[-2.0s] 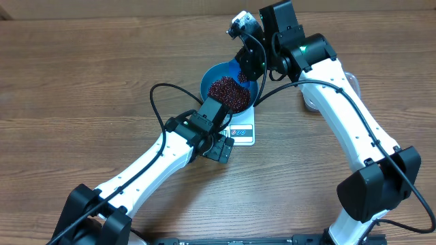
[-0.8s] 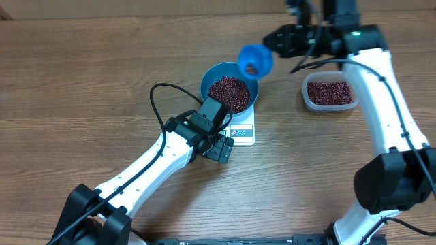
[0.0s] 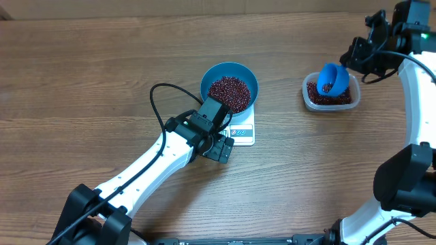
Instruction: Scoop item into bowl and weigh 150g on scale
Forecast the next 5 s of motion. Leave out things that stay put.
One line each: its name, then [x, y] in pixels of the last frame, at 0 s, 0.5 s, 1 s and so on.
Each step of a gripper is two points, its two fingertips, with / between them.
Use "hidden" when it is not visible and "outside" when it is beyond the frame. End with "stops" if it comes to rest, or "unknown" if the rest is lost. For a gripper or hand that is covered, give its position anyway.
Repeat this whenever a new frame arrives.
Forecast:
blue measuring scoop: [338, 76] [337, 83] [337, 88] [338, 87] [343, 89] [345, 89] stops
robot's right gripper: [342, 62]/[342, 62] [341, 67]/[341, 67] [339, 74]/[339, 74] [333, 69]/[347, 73] [339, 75]/[367, 82] [352, 78]/[386, 87] [356, 51]/[388, 62] [333, 57]/[362, 67] [320, 63]/[350, 70] stops

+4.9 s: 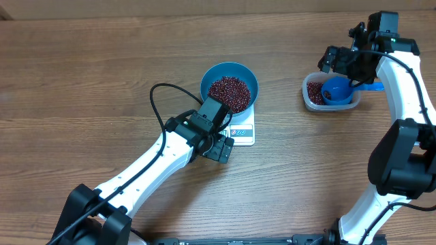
robot's right gripper: [320, 66]/[349, 73] [320, 66]/[349, 73] [320, 66]/[349, 73] [320, 66]/[349, 73] [302, 57]/[333, 60] [324, 35]/[366, 33] [340, 37]/[388, 33] [335, 52]/[381, 50] [317, 91]/[356, 89] [299, 126]/[331, 122] [296, 136]/[327, 132]

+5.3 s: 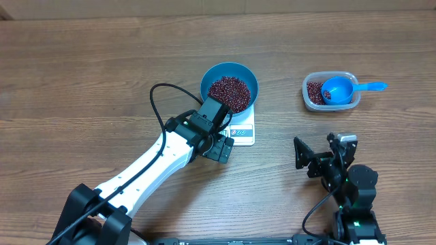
robot's left gripper: [194, 139]/[224, 150] [194, 139]/[224, 150] [194, 139]/[224, 150] [194, 139]/[224, 150] [194, 139]/[224, 150] [194, 139]/[224, 150] [194, 139]/[224, 150] [194, 139]/[224, 150] [194, 139]/[224, 150] [194, 139]/[224, 150] [186, 124]/[220, 136]
robot's right gripper: [296, 140]/[327, 135] [297, 142]/[328, 137] [302, 142]/[334, 137] [303, 141]/[337, 135] [305, 140]/[341, 133] stops

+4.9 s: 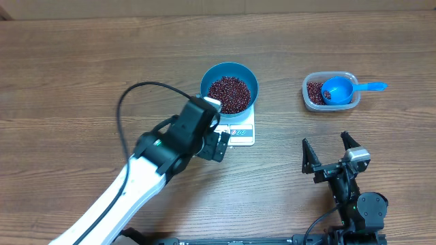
robot's left gripper: [190, 128]/[224, 140] [160, 112]/[196, 116] [144, 129]/[178, 132] [131, 135]/[166, 136] [123, 144]/[157, 143] stops

